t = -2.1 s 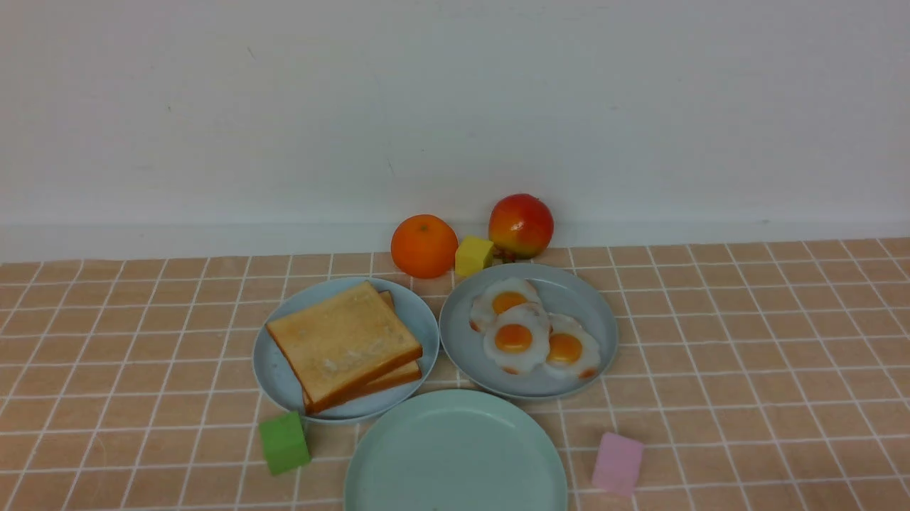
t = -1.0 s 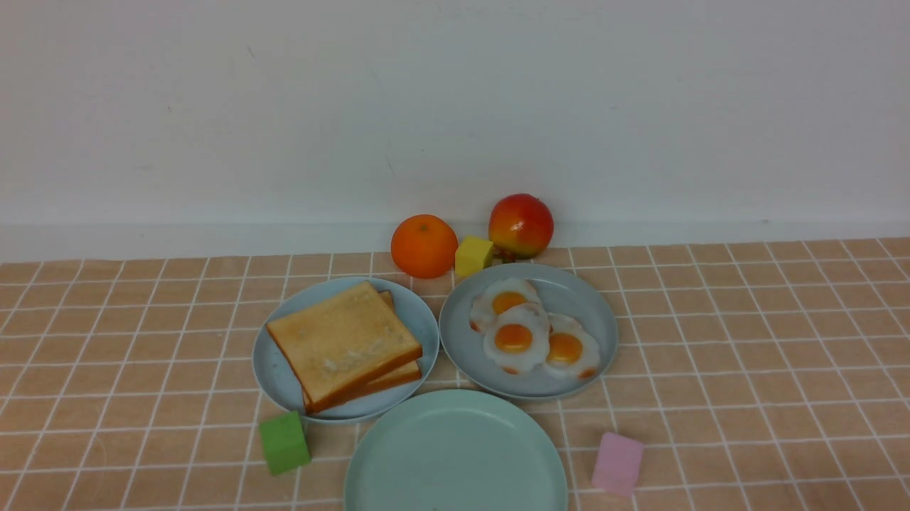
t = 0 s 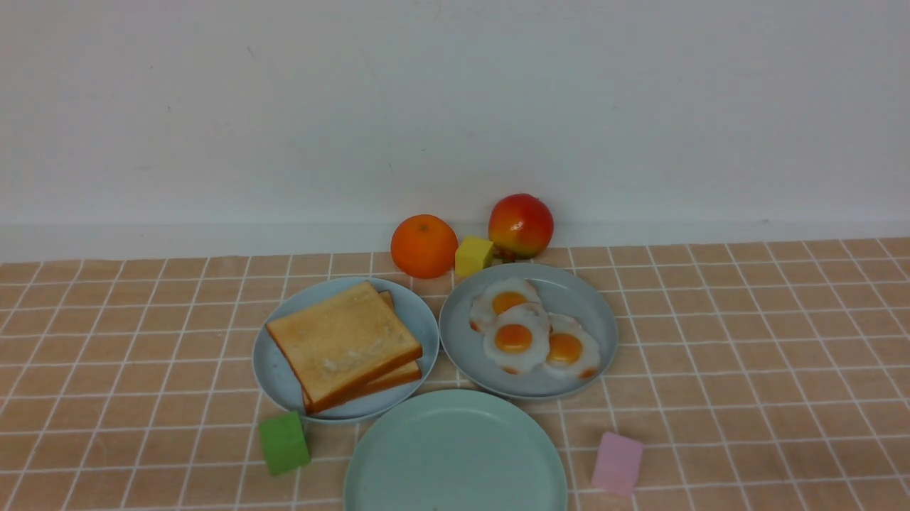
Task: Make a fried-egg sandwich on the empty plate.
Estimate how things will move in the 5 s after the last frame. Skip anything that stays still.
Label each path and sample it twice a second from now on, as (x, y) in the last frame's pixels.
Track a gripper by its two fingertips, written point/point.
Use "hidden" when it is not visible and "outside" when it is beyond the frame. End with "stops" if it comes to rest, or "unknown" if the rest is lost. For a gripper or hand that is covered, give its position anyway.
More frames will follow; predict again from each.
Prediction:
slice of toast: (343, 342) (343, 342) (343, 342) (343, 342) (343, 342) (343, 342) (343, 342) (345, 340) (349, 338) (371, 366) (405, 413)
robot's left gripper: outside outside outside outside/(18, 251) (251, 356)/(276, 339) (260, 339)/(283, 323) (270, 355)/(303, 333) (288, 367)/(317, 344) (296, 360)/(318, 344) (308, 353)/(310, 351) (306, 322)/(309, 320)
robot's right gripper: outside outside outside outside (761, 401)/(791, 400) (756, 396)/(785, 395) (757, 402)/(786, 400) (763, 430)/(792, 428) (763, 434)/(792, 432) (767, 449)/(796, 446) (766, 447)/(795, 444)

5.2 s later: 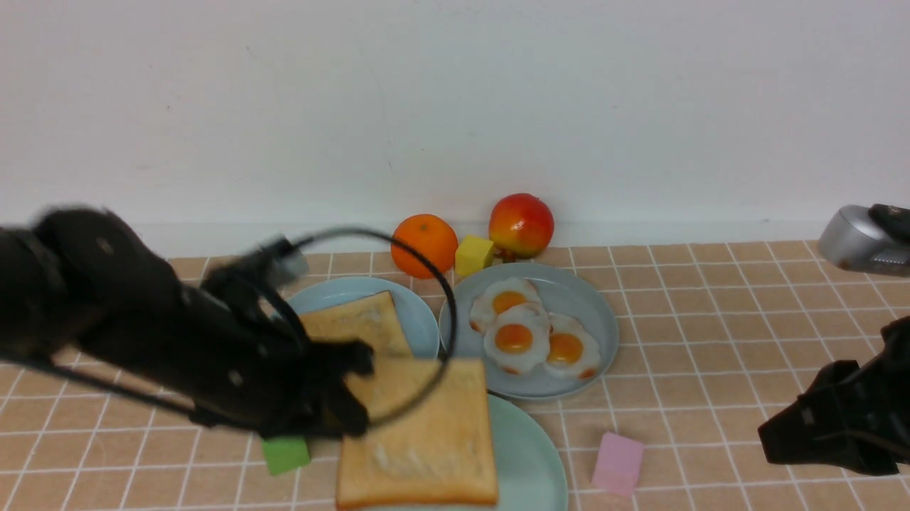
slice of toast: (418, 431) (446, 470) stops
fried egg: (516, 339) (516, 339) (516, 339) (516, 339) (516, 339) (515, 340) (522, 339) (467, 414) (435, 472) stops
robot's left gripper: (357, 427)/(360, 426) (384, 482)/(399, 479) (350, 374)/(395, 367) (337, 402)/(337, 402) (332, 416)/(332, 416) (331, 416)/(331, 416) (298, 445)/(298, 445) (244, 450)/(245, 450) (240, 445)/(242, 445) (270, 352)/(291, 348) (275, 344)/(320, 331)
robot's right gripper: (766, 445)/(795, 443) (762, 432)/(791, 430) (690, 317)/(717, 316) (556, 304)/(594, 308) (526, 317)/(562, 321) (533, 324)/(542, 326) (562, 285)/(570, 286) (467, 437)/(476, 436) (444, 437)/(478, 429) (583, 349)/(636, 325) (732, 453)/(786, 411)

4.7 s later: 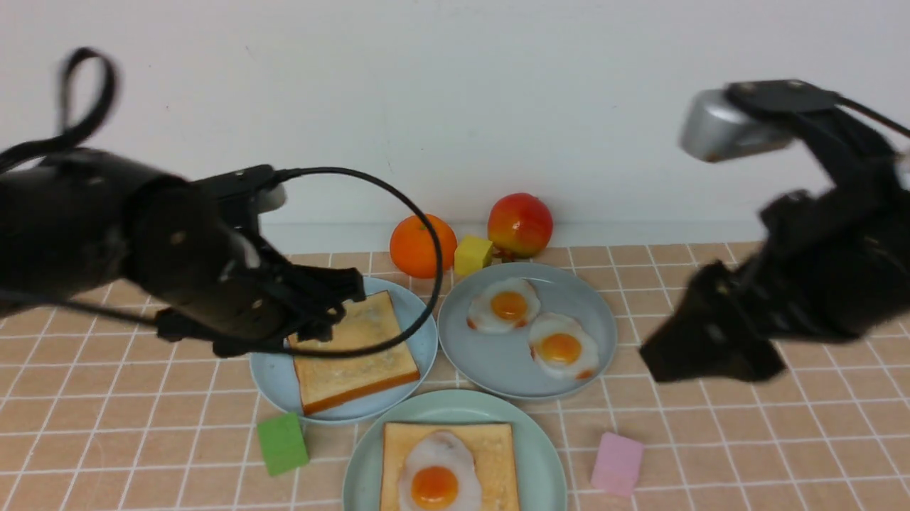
slice of toast: (351, 351) (351, 351) (363, 342) (431, 382) (449, 444) (441, 454) stops
robot's left gripper: (283, 338)/(326, 329) (289, 374)/(330, 359) (324, 370)/(329, 368) (367, 339)/(370, 338) (386, 483)/(398, 481) (360, 479)/(418, 471) (271, 472)/(312, 480) outside (4, 491)/(4, 491) outside outside
robot's right gripper: (651, 360)/(707, 332) (749, 478)/(802, 433) (750, 483)/(805, 440) (753, 489)/(807, 445) (762, 484)/(810, 445) outside outside outside stops

